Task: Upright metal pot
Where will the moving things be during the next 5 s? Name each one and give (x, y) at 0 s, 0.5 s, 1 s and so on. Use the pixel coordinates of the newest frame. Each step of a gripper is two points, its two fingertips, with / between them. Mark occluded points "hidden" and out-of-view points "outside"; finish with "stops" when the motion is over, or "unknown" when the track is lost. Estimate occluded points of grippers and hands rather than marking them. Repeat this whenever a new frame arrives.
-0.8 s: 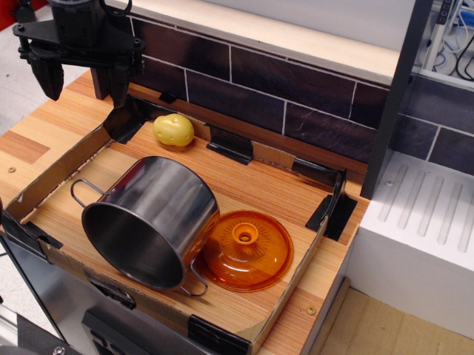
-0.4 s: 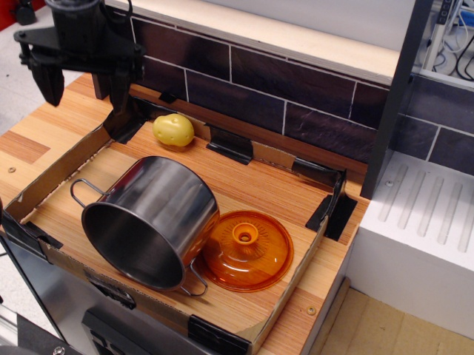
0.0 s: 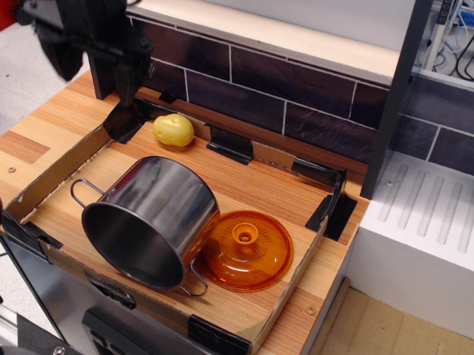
metal pot: (150, 223) (150, 223) (150, 223) (150, 223) (150, 223) (150, 223) (151, 222) (151, 220) (132, 209) (116, 177) (118, 152)
black robot gripper: (67, 80)/(127, 104) (73, 101)/(112, 142) (79, 122)/(96, 181) (89, 144)/(99, 212) (102, 159)/(112, 228) (113, 161)/(124, 230) (121, 169)/(129, 225) (124, 182)/(130, 215) (101, 191)/(107, 209) (76, 160)/(85, 174) (74, 128)/(86, 139)

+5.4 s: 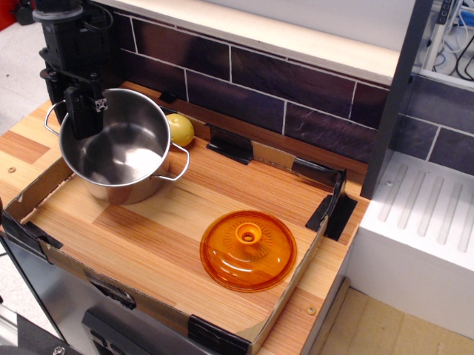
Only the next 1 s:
metal pot: (116, 146) (117, 151) (111, 157)
black robot gripper: (72, 128)/(84, 138) (62, 130)/(84, 143) (50, 116)/(83, 143)

